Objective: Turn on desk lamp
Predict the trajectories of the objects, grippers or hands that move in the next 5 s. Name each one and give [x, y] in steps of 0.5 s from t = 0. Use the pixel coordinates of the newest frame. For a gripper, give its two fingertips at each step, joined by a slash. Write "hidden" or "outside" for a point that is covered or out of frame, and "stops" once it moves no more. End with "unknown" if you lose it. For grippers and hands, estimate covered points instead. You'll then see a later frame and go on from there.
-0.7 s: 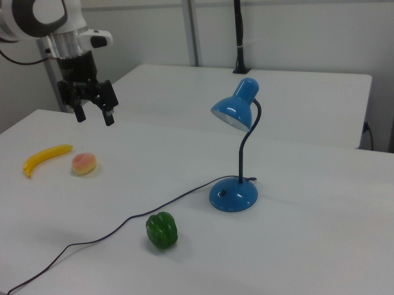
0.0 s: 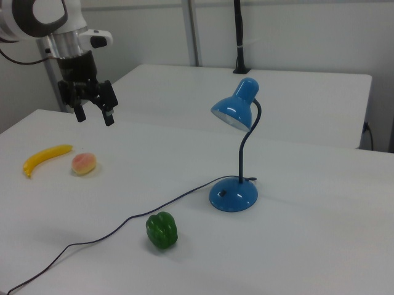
black robot gripper: [81, 120]/[110, 124] [87, 126]/[108, 128] [93, 132]/[106, 132] [99, 137]/[104, 136] [129, 167]/[132, 166] [158, 191]/[161, 189] [182, 196]/[186, 194] [206, 202]/[210, 200] [215, 198]/[218, 196] [221, 194]/[224, 192] [224, 191]/[227, 189]

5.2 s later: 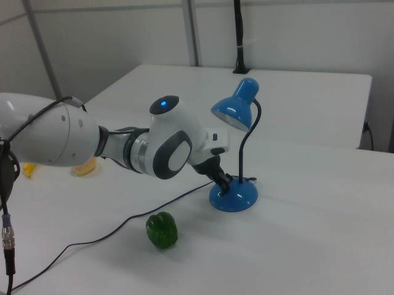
black robot gripper: [224, 191]/[228, 189] [224, 191]/[227, 189] [223, 192]/[227, 190] [223, 192]/[227, 191] [223, 192]/[227, 191] [220, 193]/[223, 191] [212, 195]/[215, 193] [204, 197]/[207, 195] [178, 184]/[184, 183] [142, 164]/[153, 164] [106, 143]/[121, 145]

